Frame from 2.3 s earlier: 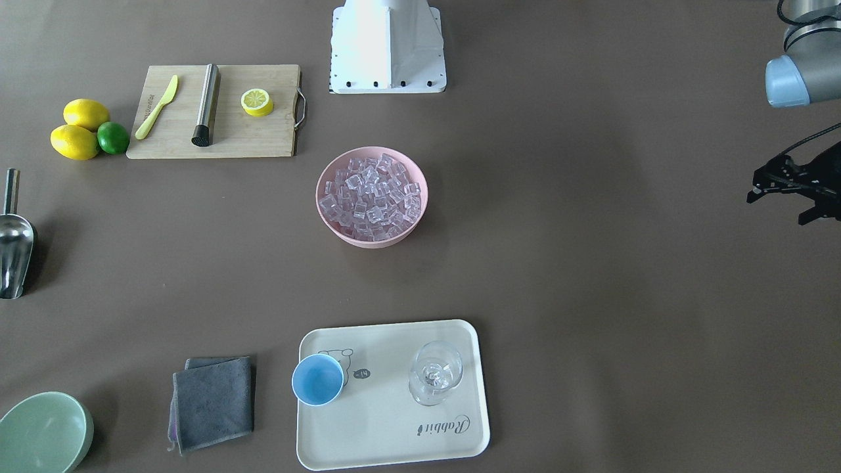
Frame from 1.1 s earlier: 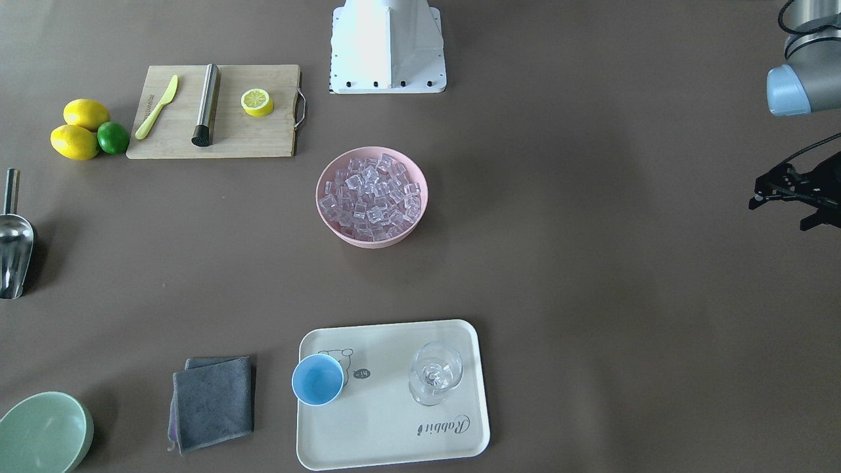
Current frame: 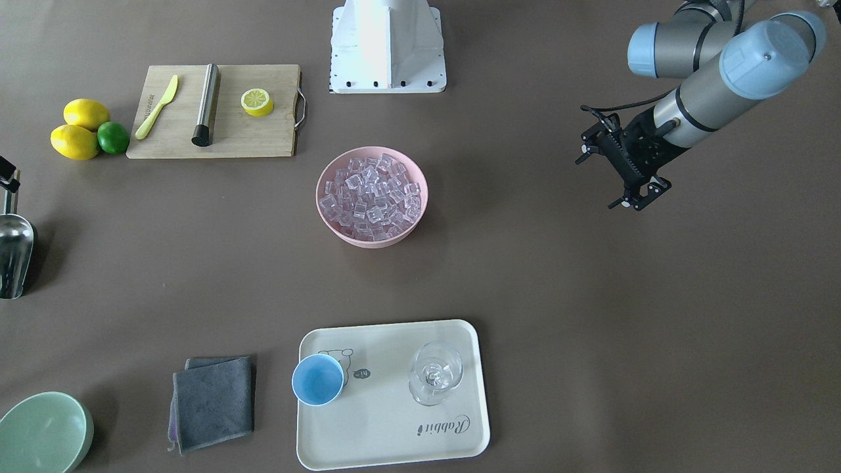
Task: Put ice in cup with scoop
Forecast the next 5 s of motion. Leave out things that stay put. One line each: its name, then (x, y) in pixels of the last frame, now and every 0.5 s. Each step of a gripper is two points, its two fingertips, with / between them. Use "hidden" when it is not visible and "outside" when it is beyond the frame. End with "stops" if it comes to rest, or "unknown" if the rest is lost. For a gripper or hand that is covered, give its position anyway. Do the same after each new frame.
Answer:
metal scoop: (12, 243) (12, 243) (12, 243) (12, 243) (10, 242) (9, 241) (12, 239) (42, 233) (72, 225) (140, 187) (207, 149)
robot's left gripper: (609, 209)/(579, 169) (532, 208)/(515, 166) (489, 218)/(480, 178) (453, 210)/(447, 172) (437, 213)/(431, 175) (442, 234)/(435, 195) (439, 244)/(431, 203) (429, 233)/(423, 193) (423, 225)/(419, 185) stops
robot's right gripper: (15, 190)/outside (31, 191)/outside (38, 188)/(3, 187) (35, 184)/(2, 185) (31, 186)/(8, 187) (28, 187)/(17, 187) (22, 176)/(9, 177) outside (54, 165)/(39, 171) (127, 137)/(116, 146) (168, 88)/(161, 97)

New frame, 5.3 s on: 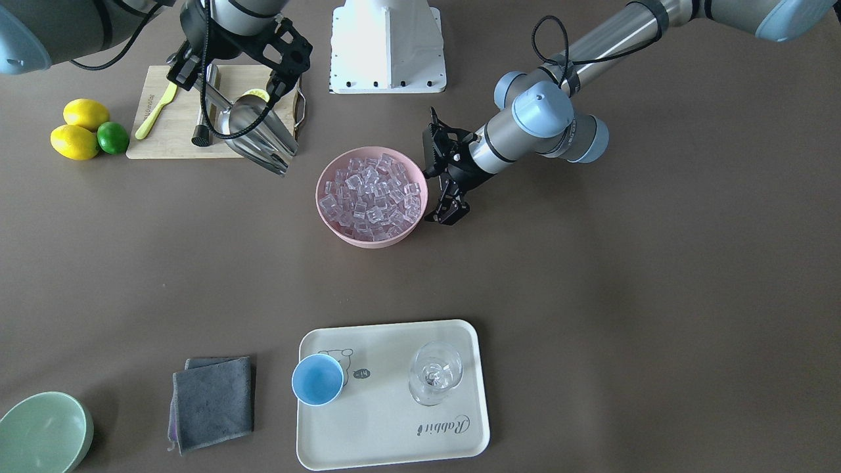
metal scoop: (250, 125) (263, 127) (286, 137) (308, 148) (318, 159) (324, 170) (330, 175) (335, 178) (340, 181) (342, 185) (343, 191)
small heap of clear ice cubes: (368, 202) (368, 202) (368, 202) (368, 202) (370, 203) (372, 203) (376, 204) (380, 204) (384, 205) stops
clear ice cube: (411, 208) (411, 208) (411, 208) (411, 208) (413, 207) (415, 206) (416, 206) (418, 205) (419, 204) (421, 212) (424, 222)
robot's right gripper: (182, 73)/(175, 83) (214, 72)/(209, 83) (248, 95)/(244, 106) (263, 121)/(261, 131) (268, 132)/(267, 142) (268, 140)/(266, 150) (270, 146)/(267, 155) (268, 149)/(264, 157) (280, 152)/(276, 161) (278, 157)/(273, 166) (278, 163)/(273, 171)

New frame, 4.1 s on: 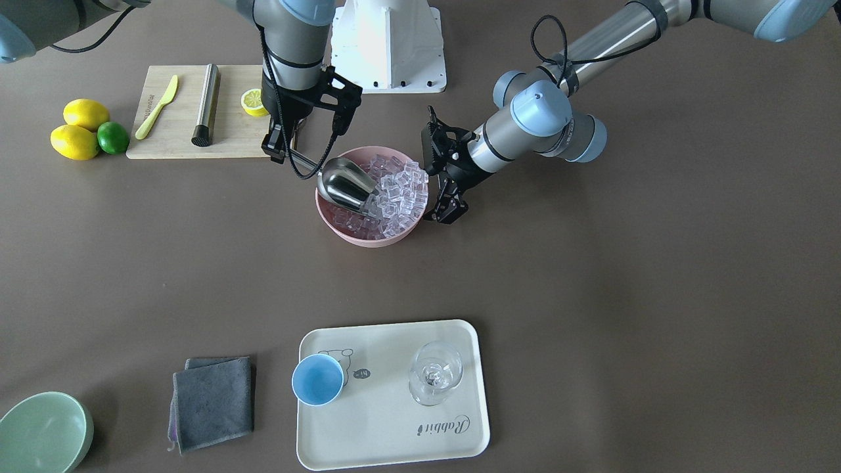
metal scoop: (342, 181) (342, 187) (343, 192) (346, 197) (350, 198) (343, 193) (330, 205) (307, 240) (284, 275) (273, 313) (274, 336)
small heap of clear ice cubes: (385, 205) (385, 208) (385, 212) (385, 216) (382, 218) (376, 213) (361, 227) (336, 266) (310, 306) (297, 345) (298, 368)
clear ice cube: (419, 204) (422, 214) (425, 224) (427, 231) stops
clear ice cube: (406, 210) (408, 211) (410, 212) (415, 223) (425, 252) (430, 277) (434, 292) stops
clear ice cube: (418, 181) (417, 185) (416, 189) (419, 195) (429, 201) (430, 202) (430, 202) (428, 202) (426, 202) (425, 207) (422, 218)
robot's right gripper: (282, 154)/(278, 162) (276, 159)/(272, 167) (279, 166)/(274, 174) (280, 172)/(275, 180) (294, 173)/(288, 181) (290, 168)/(284, 176) (281, 161)/(274, 169) (254, 177)/(244, 184) (238, 214)/(226, 221) (237, 264)/(225, 270) (242, 260)/(230, 267)

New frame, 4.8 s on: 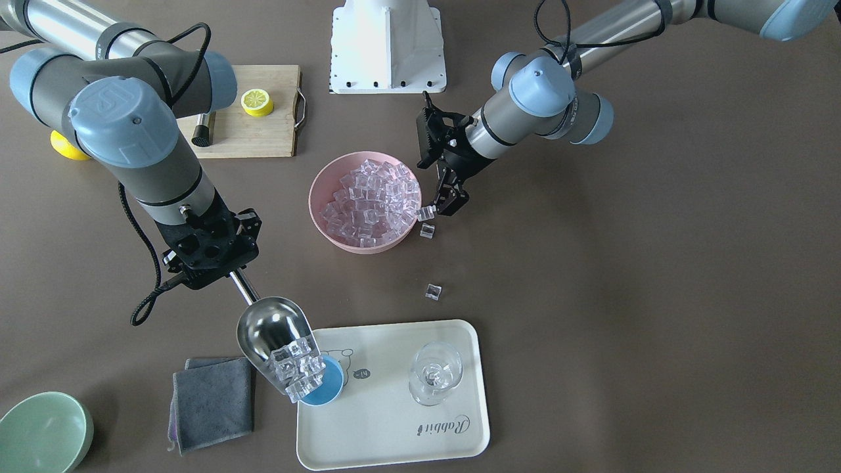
metal scoop: (275, 336) (274, 334) (273, 332) (271, 333) (270, 338) (268, 344) (267, 345) (267, 340) (264, 334) (132, 301) (55, 281)
small heap of clear ice cubes: (297, 368) (298, 367) (300, 367) (301, 368) (302, 372) (302, 376) (306, 380) (315, 384) (323, 388) stops
clear ice cube: (426, 213) (418, 226) (410, 239) (405, 247) stops
robot's left gripper: (422, 215)/(416, 174) (429, 218)/(422, 176) (467, 218)/(455, 176) (539, 224)/(515, 182) (606, 217)/(569, 181) (711, 229)/(663, 201) outside outside stops
robot's right gripper: (240, 266)/(228, 272) (242, 251)/(230, 258) (232, 249)/(221, 256) (228, 258)/(216, 265) (224, 252)/(212, 260) (203, 261)/(190, 270) (208, 263)/(194, 272) (207, 254)/(194, 263) (199, 243)/(186, 252) (104, 216)/(89, 223) (5, 184)/outside

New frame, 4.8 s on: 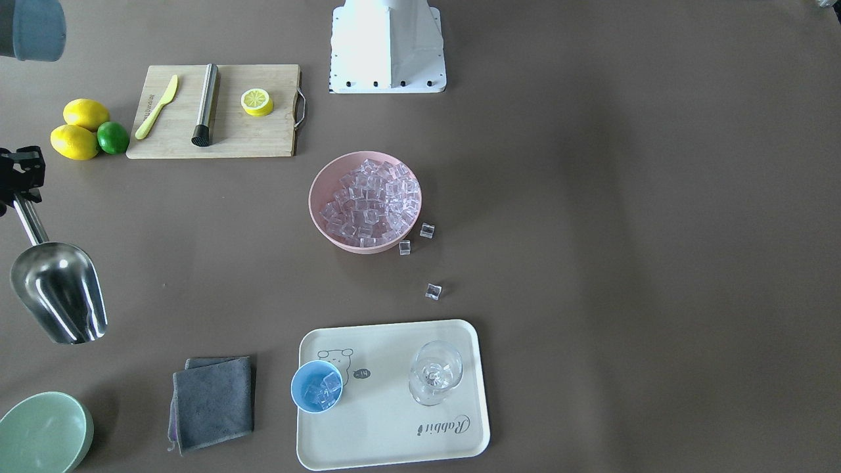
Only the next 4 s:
metal scoop: (55, 281) hidden hidden hidden hidden hidden (11, 276) stops
robot's right gripper: (41, 198)/(25, 204) outside outside outside (11, 211)/outside (23, 209)/outside outside outside outside

